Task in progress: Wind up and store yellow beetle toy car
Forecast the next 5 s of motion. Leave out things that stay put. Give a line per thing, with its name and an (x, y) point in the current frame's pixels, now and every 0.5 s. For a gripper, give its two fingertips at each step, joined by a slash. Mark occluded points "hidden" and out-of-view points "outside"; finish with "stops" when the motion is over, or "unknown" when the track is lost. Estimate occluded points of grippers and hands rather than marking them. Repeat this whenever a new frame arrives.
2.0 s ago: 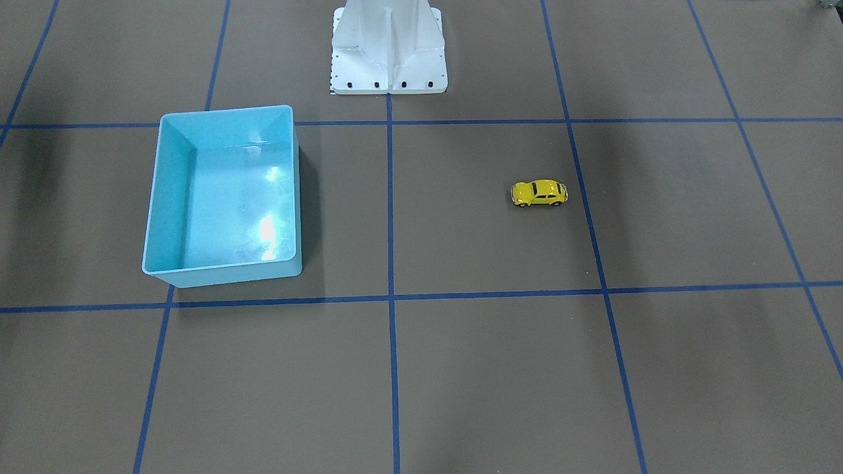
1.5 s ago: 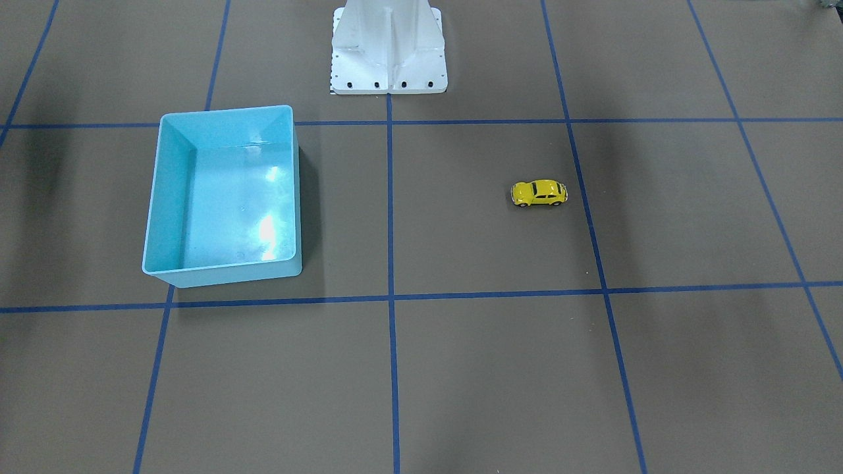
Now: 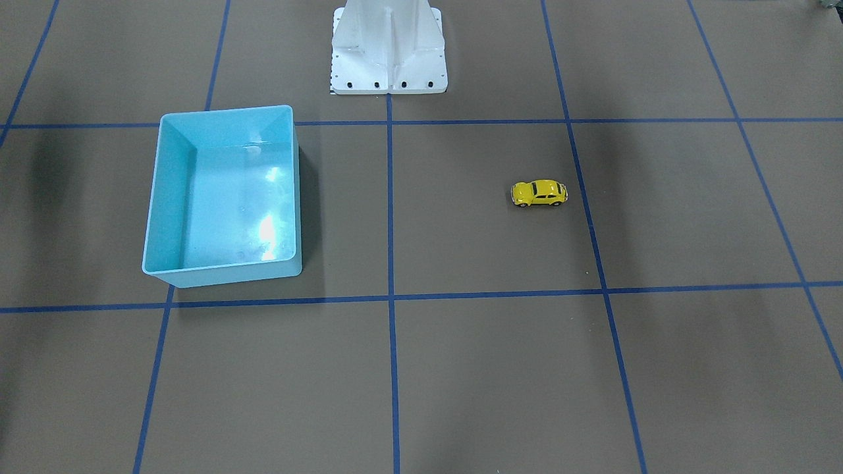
robot's left gripper: outside outside outside outside outside/(839, 148) (783, 152)/(726, 131) (652, 174)/(613, 138) (553, 171)/(536, 132) (525, 175)/(516, 138) (523, 190)/(515, 154) (529, 201)/(520, 165)

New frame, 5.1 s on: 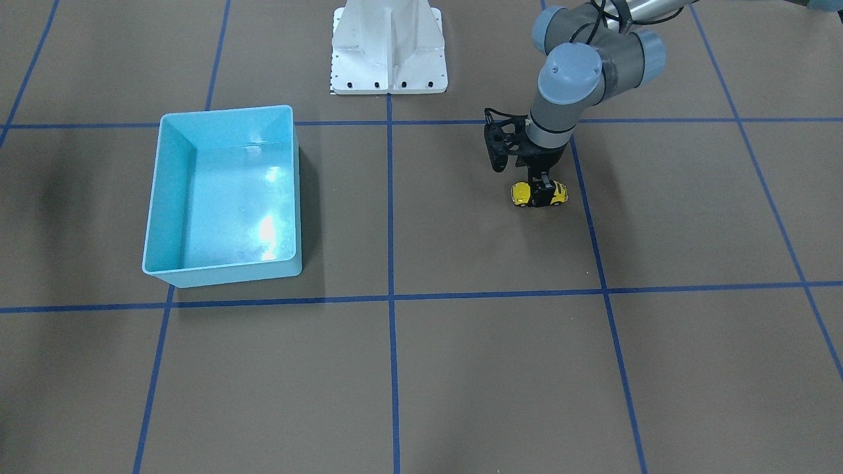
robot's left gripper: (531, 204)/(521, 168) (533, 211)/(522, 175) (532, 212)/(522, 176) (531, 214)/(521, 180) (528, 210)/(523, 190) (527, 213)/(522, 193) (521, 211)/(516, 190) (515, 210)/(511, 189) (514, 211)/(510, 191) (524, 212)/(520, 192) (542, 211)/(538, 190)

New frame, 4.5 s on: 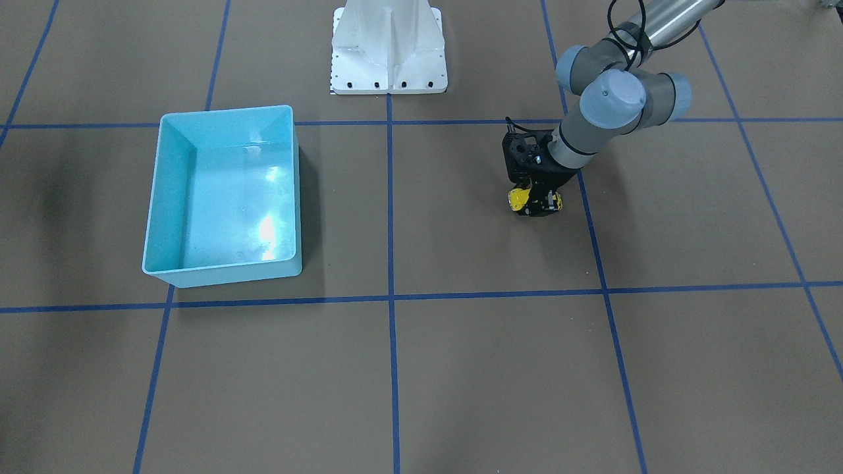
yellow beetle toy car: (535, 200) (547, 199) (560, 198) (572, 198) (582, 198) (590, 198) (597, 198) (582, 199) (497, 206) (413, 213) (359, 218)
robot's left gripper: (522, 212)/(518, 192) (541, 211)/(537, 190) (551, 210)/(546, 190) (559, 209)/(554, 189) (568, 209)/(562, 188) (573, 211)/(567, 190) (585, 209)/(579, 189) (590, 209)/(584, 189) (597, 214)/(587, 179) (598, 213)/(588, 176) (622, 215)/(602, 179)

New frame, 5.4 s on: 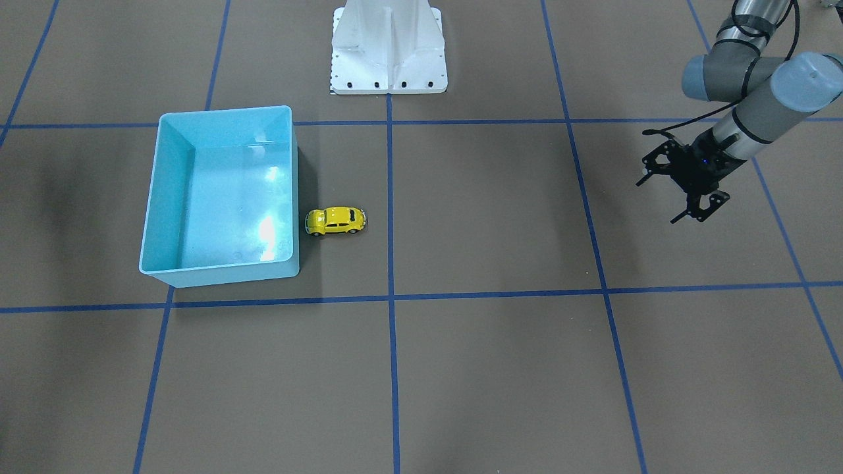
robot's left gripper: (670, 220)/(639, 187) (778, 225)/(731, 200) outside/(816, 176) outside outside outside outside outside stops
robot's right gripper: outside (19, 249)/outside (137, 218)/(79, 251) (236, 168)/(194, 209) (296, 156)/(265, 200) (329, 147)/(314, 189) (335, 166)/(331, 204) (336, 186)/(334, 224) (336, 193)/(333, 231) (335, 199)/(332, 236) (339, 213)/(338, 232)

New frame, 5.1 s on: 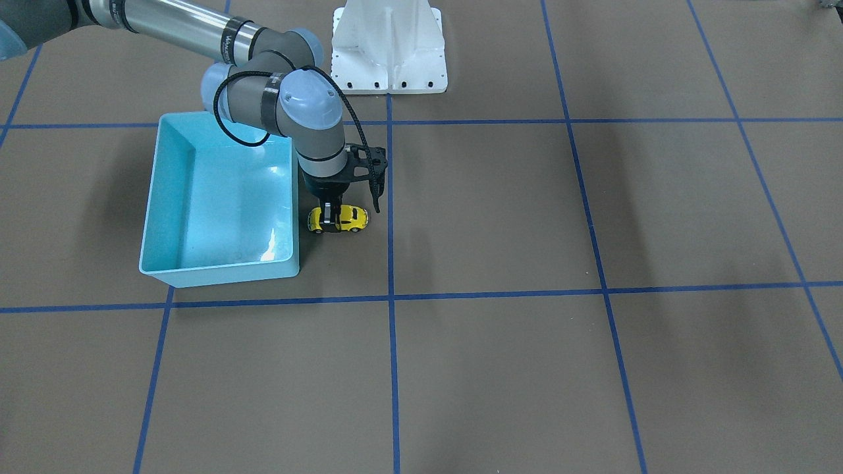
yellow beetle toy car: (339, 219) (349, 189) (309, 172) (266, 190) (223, 207) (229, 212) (237, 216) stops
robot's right gripper: (341, 211)/(339, 231) (355, 184)/(353, 205) (305, 164)/(300, 187) (240, 182)/(237, 205) (223, 198)/(221, 221) (235, 207)/(233, 228) (240, 203)/(237, 228) (230, 189)/(223, 234) (66, 186)/(22, 236) outside outside

